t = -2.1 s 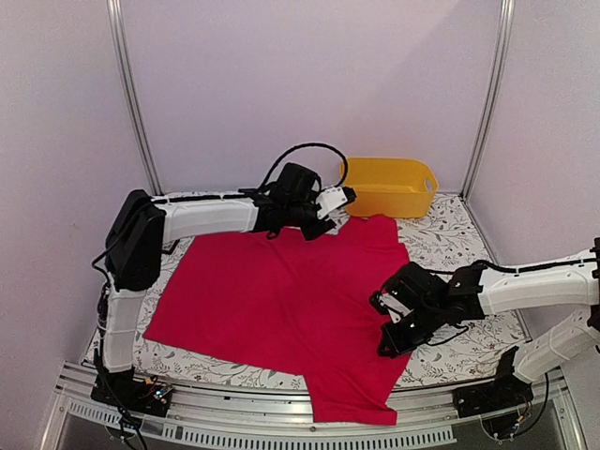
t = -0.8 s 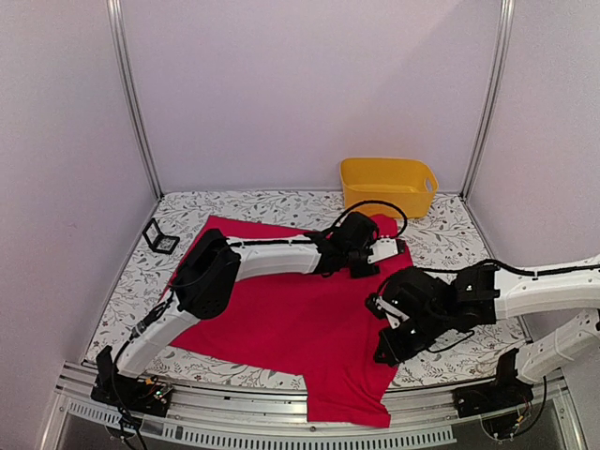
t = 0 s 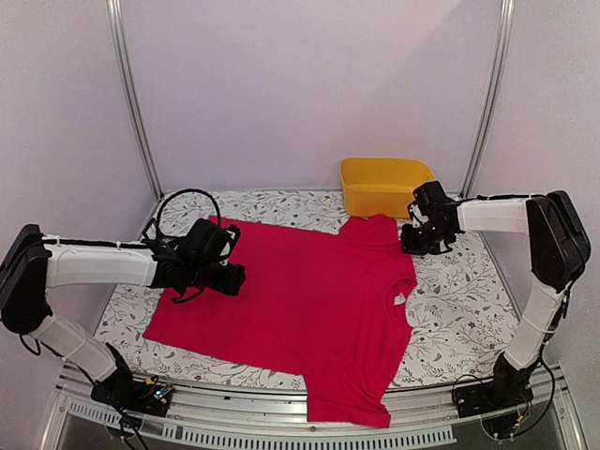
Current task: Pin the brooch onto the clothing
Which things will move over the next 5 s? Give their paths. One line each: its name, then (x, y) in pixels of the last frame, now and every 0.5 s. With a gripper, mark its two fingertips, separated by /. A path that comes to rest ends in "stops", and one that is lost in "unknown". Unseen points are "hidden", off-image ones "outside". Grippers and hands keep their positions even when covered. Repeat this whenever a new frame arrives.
robot's left gripper: (223, 270)/(244, 277) (189, 313)/(211, 311) (179, 317)/(203, 315) (162, 239)/(190, 235) (153, 242)/(174, 237) (158, 239)/(177, 232) (157, 242)/(175, 235) (159, 247)/(175, 241) (157, 251)/(175, 244) (161, 252)/(174, 247) (162, 250)/(172, 247)
robot's right gripper: (404, 249)/(404, 249) (400, 248)/(400, 248) (400, 248)/(400, 248) (399, 238)/(402, 238) (399, 235)/(403, 235) (397, 237)/(401, 237) (396, 241)/(400, 240) stops

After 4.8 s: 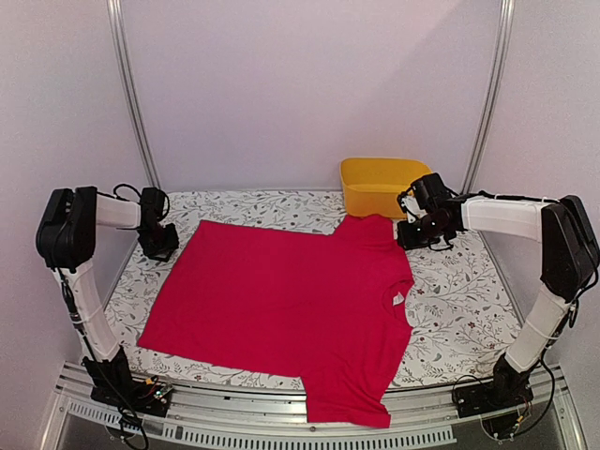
sparkly gold brooch: hidden hidden hidden (292, 217) (301, 219) (308, 222) hidden hidden hidden (321, 176) (317, 178)
robot's left gripper: (162, 250)/(174, 247) (162, 250)/(172, 247) (177, 225)/(188, 224) (259, 212)/(269, 221) (301, 219)/(309, 233) (304, 217)/(313, 232) (304, 221)/(312, 235) (304, 222)/(312, 236) (292, 219)/(308, 250) (288, 217)/(304, 241) (299, 196)/(312, 215)
robot's right gripper: (399, 242)/(404, 241) (399, 242)/(404, 242) (397, 227)/(402, 227) (379, 183)/(384, 183) (327, 205)/(331, 206) (314, 217)/(316, 217) (313, 221)/(314, 222) (313, 225)/(313, 225) (313, 221)/(313, 221) (325, 187)/(325, 187) (321, 179)/(321, 179)

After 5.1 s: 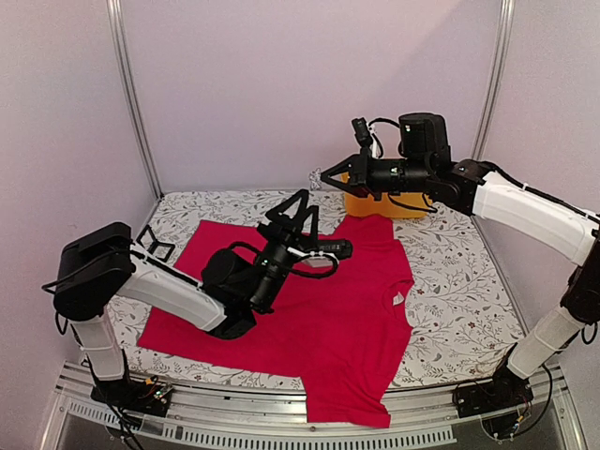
sparkly gold brooch: (316, 178) (316, 178) (316, 179) (316, 181) (317, 178) (318, 177) (315, 186) (305, 187) (321, 225) (326, 234) (327, 241)
robot's left gripper: (305, 191)/(314, 206) (306, 181)/(310, 188) (310, 190)/(313, 197) (307, 185)/(309, 189) (308, 179)/(309, 182) (309, 182)/(309, 182) (302, 192)/(302, 192) (314, 176)/(314, 176) (315, 238)/(315, 238) (319, 242)/(319, 242) (319, 249)/(319, 249)
robot's right gripper: (321, 178)/(321, 178) (321, 178)/(321, 178) (321, 179)/(321, 179) (322, 181)/(322, 181) (322, 179)/(322, 179) (323, 179)/(323, 179) (333, 167)/(345, 172) (366, 163)/(380, 161) (361, 198)/(360, 183) (347, 223)/(344, 209) (332, 230)/(331, 220)

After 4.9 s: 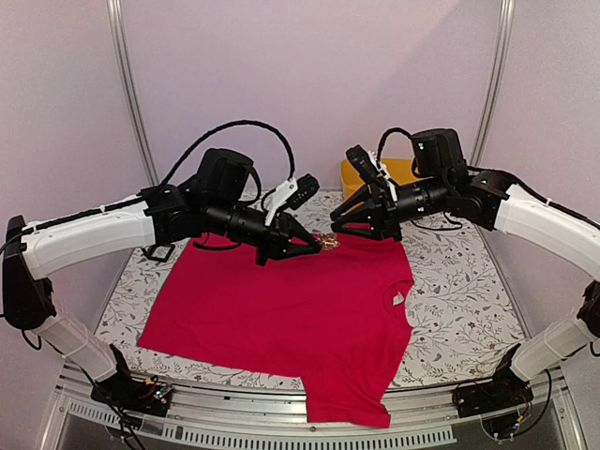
sparkly gold brooch: (327, 241) (326, 242) (325, 242) (322, 227) (323, 201) (326, 187) (329, 185) (331, 189) (337, 197) (342, 201) (342, 208)
robot's left gripper: (319, 248)/(319, 248) (319, 249)/(319, 249) (318, 248)/(318, 248) (315, 235)/(318, 243) (307, 202)/(314, 218) (318, 191)/(320, 196) (323, 189)/(325, 192) (326, 195)/(326, 195) (331, 202)/(331, 202) (337, 207)/(337, 207) (338, 211)/(338, 211)
robot's right gripper: (332, 229)/(331, 219) (331, 235)/(331, 231) (331, 235)/(331, 235) (327, 222)/(327, 222) (333, 196)/(333, 196) (336, 185)/(336, 185) (338, 183)/(338, 183) (338, 194)/(337, 186) (341, 207)/(340, 195) stops

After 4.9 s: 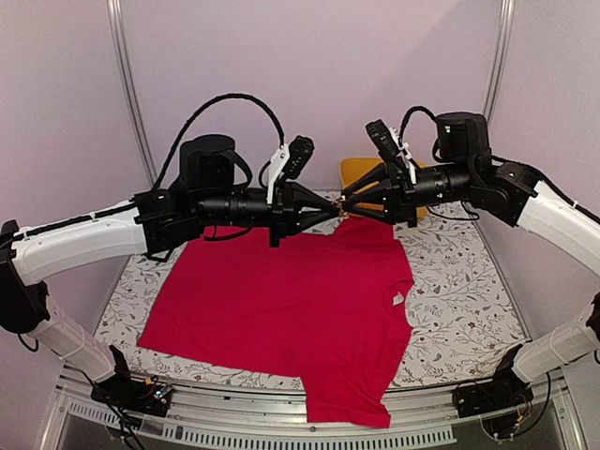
robot's right gripper: (343, 207)/(342, 197) (344, 208)/(344, 206) (344, 208)/(343, 207) (341, 214)/(340, 204) (350, 227)/(348, 207) (352, 216)/(351, 206) (347, 216)/(346, 214) (344, 220)/(344, 217) (344, 241)/(339, 220) (363, 223)/(364, 197) (350, 218)/(349, 202)

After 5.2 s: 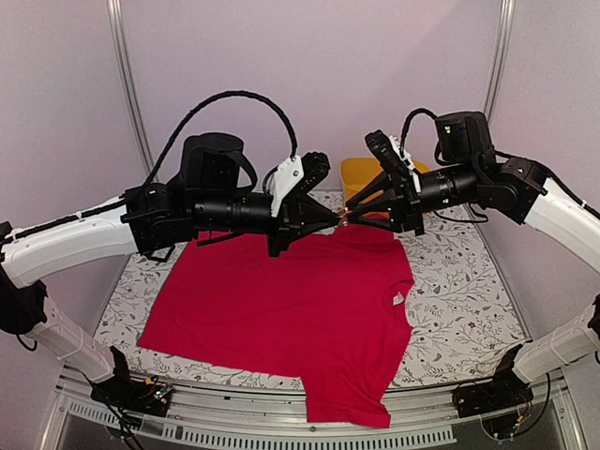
sparkly gold brooch: (343, 217) (343, 218) (343, 217) (342, 217) (348, 220) (367, 228) (375, 250) (380, 261) (376, 270) (367, 279) hidden
robot's left gripper: (338, 220)/(338, 220) (338, 222)/(338, 222) (338, 222)/(338, 222) (338, 220)/(339, 221) (318, 228)/(329, 252) (327, 284)/(335, 303) (329, 298)/(336, 316) (345, 324)/(346, 333) (347, 326)/(347, 326) (340, 325)/(341, 332) (341, 327)/(341, 327)
robot's right gripper: (348, 219)/(347, 208) (345, 221)/(344, 214) (345, 221)/(344, 217) (344, 219)/(344, 219) (353, 213)/(353, 213) (371, 230)/(371, 230) (379, 253)/(379, 253) (383, 262)/(383, 262) (379, 269)/(379, 269) (369, 282)/(369, 282) (356, 297)/(356, 297)

